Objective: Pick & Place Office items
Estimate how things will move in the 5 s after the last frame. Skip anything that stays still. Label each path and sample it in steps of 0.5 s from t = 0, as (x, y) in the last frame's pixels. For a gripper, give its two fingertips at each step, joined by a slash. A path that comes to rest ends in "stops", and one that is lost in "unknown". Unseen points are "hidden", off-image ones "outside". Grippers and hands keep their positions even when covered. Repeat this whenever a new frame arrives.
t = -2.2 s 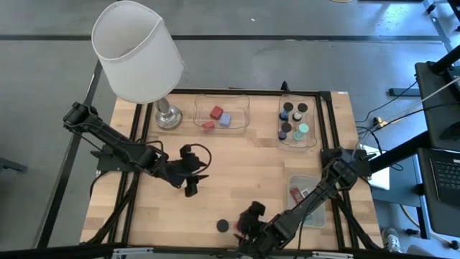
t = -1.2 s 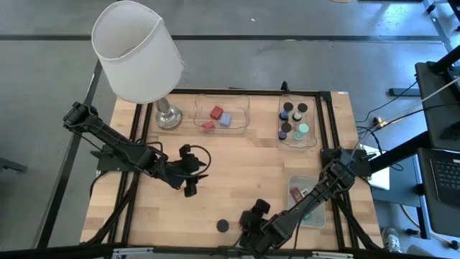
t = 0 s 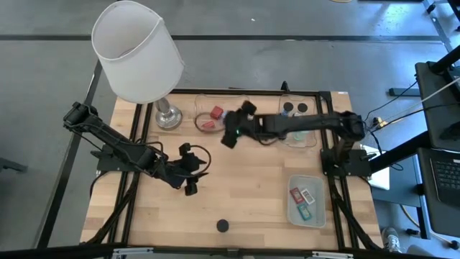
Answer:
red block: hidden (228, 109) (228, 107) (227, 110) (227, 113) (226, 115) (224, 115) (225, 113) (226, 113) (226, 113) (232, 121)
robot's left gripper: (206, 163)/(208, 173) (206, 157)/(209, 166) (205, 148)/(208, 157) stops
robot's right gripper: (226, 127)/(231, 118) (223, 111)/(229, 104) (225, 104)/(231, 97) (224, 112)/(229, 106) (223, 115)/(229, 108) (222, 121)/(225, 113) (220, 122)/(222, 112) (221, 119)/(223, 110) stops

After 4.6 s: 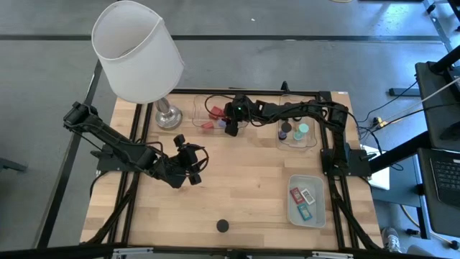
red block: (226, 113) (234, 123) stops
pink bottle with black cap: (223, 226) (223, 226) (223, 226) (223, 226) (223, 226) (223, 226) (223, 226) (225, 218) (230, 200) (234, 181) (282, 135)
robot's left gripper: (205, 148)/(208, 157) (205, 148)/(208, 157) (208, 155)/(211, 164) (218, 172)/(218, 185) (212, 173)/(211, 186) (209, 176)/(209, 189) stops
robot's right gripper: (222, 119)/(225, 110) (221, 120)/(225, 109) (234, 115)/(239, 103) (252, 148)/(255, 135) (240, 206)/(236, 190) (227, 230)/(221, 209) (223, 234)/(218, 214) (222, 233)/(218, 216) (220, 231)/(218, 220) (229, 190)/(231, 179) (274, 137)/(282, 129)

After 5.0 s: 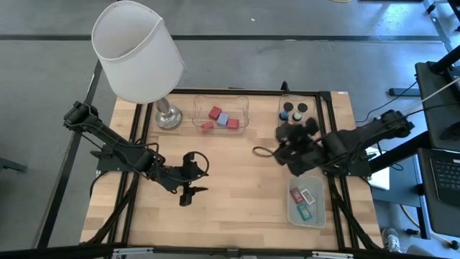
pink bottle with black cap: (282, 135) (301, 133) (297, 137) (295, 139) (294, 141) stops
robot's left gripper: (208, 176)/(208, 188) (209, 170)/(210, 182) (209, 166)/(210, 179) (209, 163)/(210, 176) (209, 163)/(210, 176) (210, 164)/(212, 176) (204, 167)/(201, 181) (201, 167)/(198, 181) (187, 164)/(182, 177) (179, 162)/(173, 174) (177, 158)/(172, 170)
robot's right gripper: (274, 137)/(282, 129) (297, 132)/(306, 128) (292, 138)/(300, 134) (291, 139)/(299, 134) (290, 139)/(299, 134) (288, 142)/(299, 134) (286, 137)/(296, 128) (283, 155)/(291, 144) (280, 161)/(284, 148) (281, 173)/(279, 160) (292, 176)/(285, 163)

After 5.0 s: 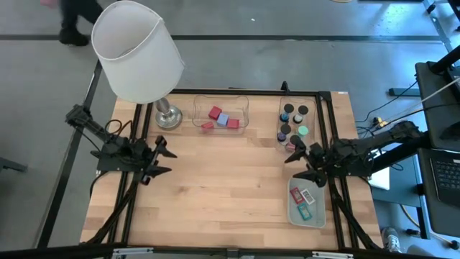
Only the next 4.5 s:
robot's left gripper: (177, 158)/(172, 170) (180, 144)/(179, 156) (179, 128)/(183, 140) (165, 109)/(174, 116) stops
robot's right gripper: (292, 176)/(285, 163) (289, 165)/(284, 151) (287, 127)/(294, 118) (304, 109)/(317, 106) stops

